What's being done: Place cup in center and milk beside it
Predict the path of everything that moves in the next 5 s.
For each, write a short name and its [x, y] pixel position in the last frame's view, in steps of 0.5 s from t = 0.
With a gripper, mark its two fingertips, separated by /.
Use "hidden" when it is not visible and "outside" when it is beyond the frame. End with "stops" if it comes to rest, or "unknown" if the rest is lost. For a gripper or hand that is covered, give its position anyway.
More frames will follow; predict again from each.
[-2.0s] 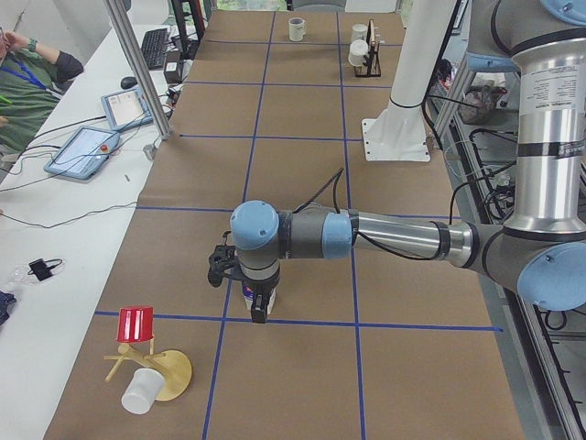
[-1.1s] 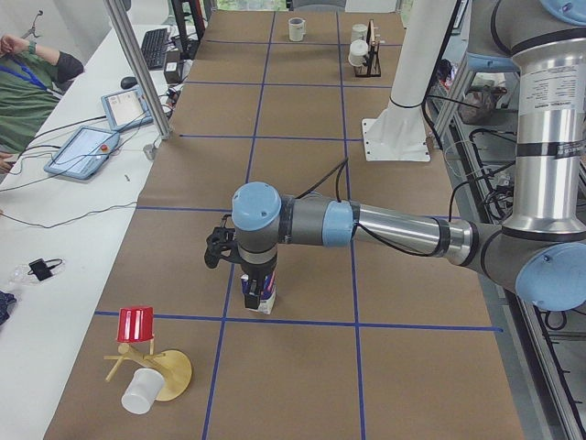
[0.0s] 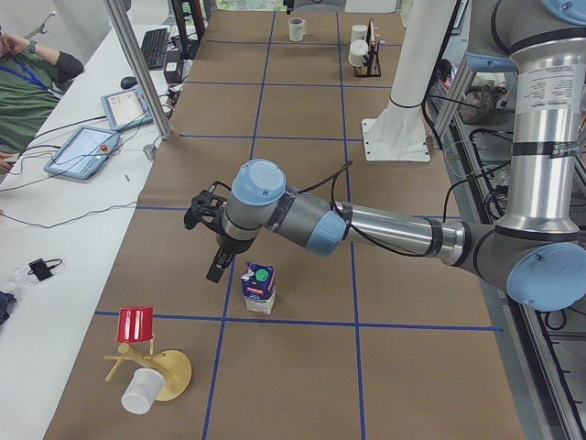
white mug: [297, 29] [295, 29] [286, 29] [276, 29] [263, 33] [260, 60] [261, 86] [280, 114] [290, 125] stops
robot's right gripper: [289, 15]/[286, 7] [297, 29]/[294, 21] [298, 32]/[297, 28] [289, 31]/[289, 30] [264, 31]/[264, 31] [250, 55]/[250, 55] [263, 89]/[263, 88] [279, 119]/[279, 119] [290, 129]/[290, 128] [290, 130]/[290, 129] [287, 132]/[287, 125]

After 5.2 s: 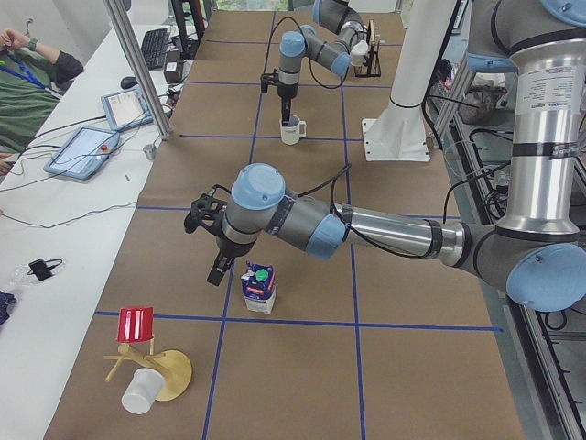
blue and white milk carton: [259, 289] [259, 289] [259, 289] [259, 289] [259, 289] [259, 289] [259, 289] [259, 288] [259, 246] [262, 208] [274, 177]
robot's left gripper: [215, 279]/[232, 249] [215, 279]/[232, 249] [215, 275]/[233, 245] [217, 275]/[234, 246] [232, 278]/[249, 251] [247, 283]/[261, 256] [254, 290]/[264, 269] [255, 284]/[261, 271] [258, 256]/[263, 243] [255, 196]/[257, 184] [272, 143]/[273, 134]
robot's right gripper: [284, 126]/[284, 114] [259, 87]/[261, 75] [239, 36]/[238, 25] [257, 10]/[255, 0] [278, 9]/outside stops

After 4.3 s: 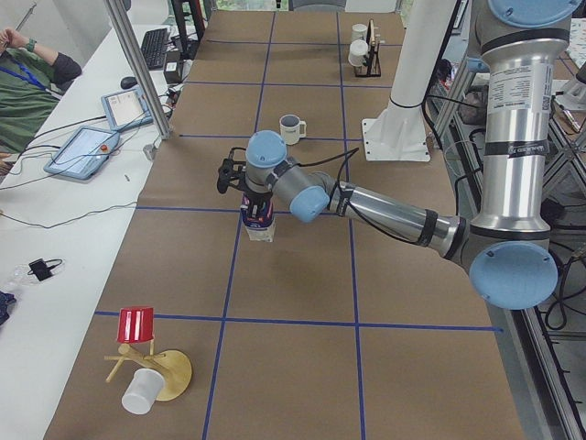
blue and white milk carton: [258, 218] [270, 187] [282, 156] [291, 132] stops
robot's left gripper: [254, 216]/[257, 203] [263, 156]/[264, 146] [285, 129]/[285, 121] [289, 122]/[289, 115] [288, 124]/[288, 116] [279, 122]/[281, 106] [252, 135]/[259, 118] [241, 203]/[250, 181] [241, 294]/[252, 264] [255, 337]/[263, 301] [252, 326]/[262, 291]

